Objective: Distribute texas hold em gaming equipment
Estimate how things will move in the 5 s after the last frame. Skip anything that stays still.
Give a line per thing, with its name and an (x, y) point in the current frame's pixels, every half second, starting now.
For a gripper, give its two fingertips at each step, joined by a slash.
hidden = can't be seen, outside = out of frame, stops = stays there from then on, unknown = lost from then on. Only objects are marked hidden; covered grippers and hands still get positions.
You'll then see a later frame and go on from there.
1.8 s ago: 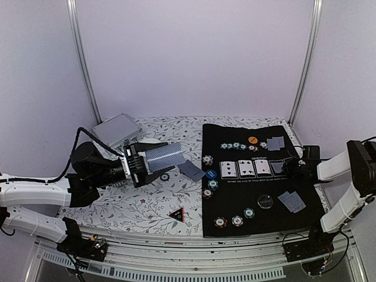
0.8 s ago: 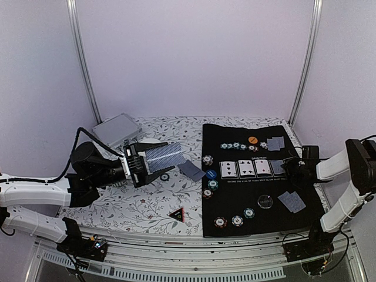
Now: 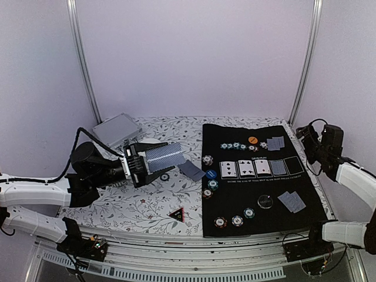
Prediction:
blue-backed playing card: (164, 154) (162, 152) (160, 151) (159, 150) (159, 151) (161, 151) (168, 151) (174, 148) (212, 137) (262, 123) (299, 146)
robot's left gripper: (167, 145)/(174, 166) (163, 141)/(171, 163) stops
robot's right gripper: (297, 129)/(306, 148) (262, 80)/(279, 86) (231, 91)/(250, 82) (182, 134)/(190, 122) (164, 147)/(171, 137) (167, 148)/(177, 136) (172, 145)/(176, 137) (177, 141)/(177, 140) (184, 133)/(185, 133) (243, 87)/(243, 87) (307, 150)/(307, 150)

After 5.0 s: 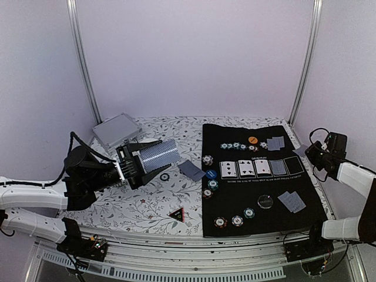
blue-backed playing card: (301, 151) (297, 161) (294, 165) stops
deck of blue-backed cards: (160, 156) (160, 156) (160, 156) (160, 156) (160, 156) (160, 157) (160, 157) (161, 157) (161, 156) (196, 162) (222, 188)
robot's left gripper: (162, 142)/(170, 164) (162, 143)/(170, 164) (162, 143)/(170, 164) (162, 143)/(170, 164) (162, 143)/(170, 164) (162, 143)/(171, 165) (162, 144)/(171, 166) (163, 144)/(171, 166) (162, 140)/(173, 170) (161, 137)/(175, 175) (161, 137)/(175, 175)
robot's right gripper: (307, 150)/(308, 150) (302, 160)/(302, 160) (300, 165)/(300, 165) (298, 165)/(300, 172) (303, 155)/(306, 169) (281, 103)/(293, 115) (193, 143)/(190, 135) (173, 151)/(170, 148) (170, 150)/(170, 150) (203, 150)/(203, 150) (232, 188)/(232, 188)

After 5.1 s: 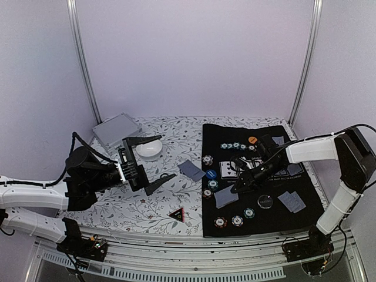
black and red triangular all-in marker: (177, 214) (177, 214) (177, 214) (177, 214) (177, 214) hidden hidden hidden hidden hidden (186, 210)
robot's left gripper: (161, 137)/(175, 175) (161, 137)/(175, 175) (162, 138)/(175, 175) (164, 140)/(176, 177) (193, 145)/(200, 175) (178, 205)/(192, 226) (168, 204)/(184, 222) (170, 208)/(183, 225) (172, 207)/(184, 223) (175, 209)/(184, 222) (175, 208)/(182, 218)
robot's right gripper: (233, 192)/(233, 192) (231, 192)/(232, 192) (232, 192)/(233, 192) (234, 186)/(241, 187) (237, 152)/(256, 148) (243, 153)/(262, 148) (244, 158)/(263, 153) stops

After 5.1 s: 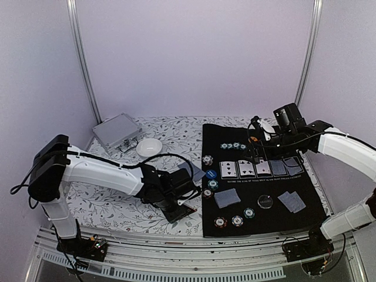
black and red triangular all-in marker: (186, 210) (187, 210) (187, 210) (187, 210) (187, 211) (190, 210) (190, 209) (189, 208) (188, 198) (205, 178) (204, 177)
robot's left gripper: (175, 207)/(182, 218) (181, 200)/(186, 223) (183, 195)/(181, 218) (183, 198)/(182, 219) (184, 203)/(182, 220) (187, 201)/(186, 220) (187, 201)/(188, 219) (187, 202)/(188, 217) (180, 192)/(183, 208) (197, 169)/(203, 188) (197, 168)/(203, 187)
robot's right gripper: (242, 157)/(260, 151) (241, 155)/(257, 150) (241, 155)/(257, 150) (240, 156)/(256, 151) (240, 156)/(256, 151) (240, 156)/(256, 151) (240, 156)/(256, 151) (241, 155)/(257, 150) (240, 149)/(252, 147) (216, 168)/(220, 168) (209, 175)/(213, 175)

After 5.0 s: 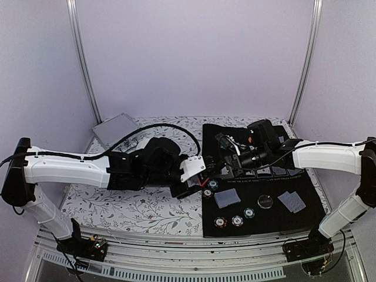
black and red triangular all-in marker: (204, 177) (204, 177) (206, 175) (222, 160) (238, 145) (250, 135) (259, 133) (263, 133) (264, 136) stops
robot's left gripper: (197, 168)/(203, 187) (197, 167)/(203, 187) (194, 161)/(204, 188) (178, 151)/(194, 175) (150, 152)/(167, 171) (142, 150)/(160, 168) (143, 150)/(160, 167) (143, 150)/(160, 168) (143, 150)/(160, 168) (110, 133)/(132, 142) (85, 153)/(107, 151)
robot's right gripper: (209, 175)/(213, 175) (207, 172)/(209, 172) (212, 169)/(213, 169) (261, 135)/(262, 136) (256, 141)/(256, 142) (255, 134)/(256, 135) (267, 130)/(267, 131) (267, 131)/(268, 134) (272, 122)/(278, 130) (293, 113)/(311, 119) (296, 154)/(315, 158)

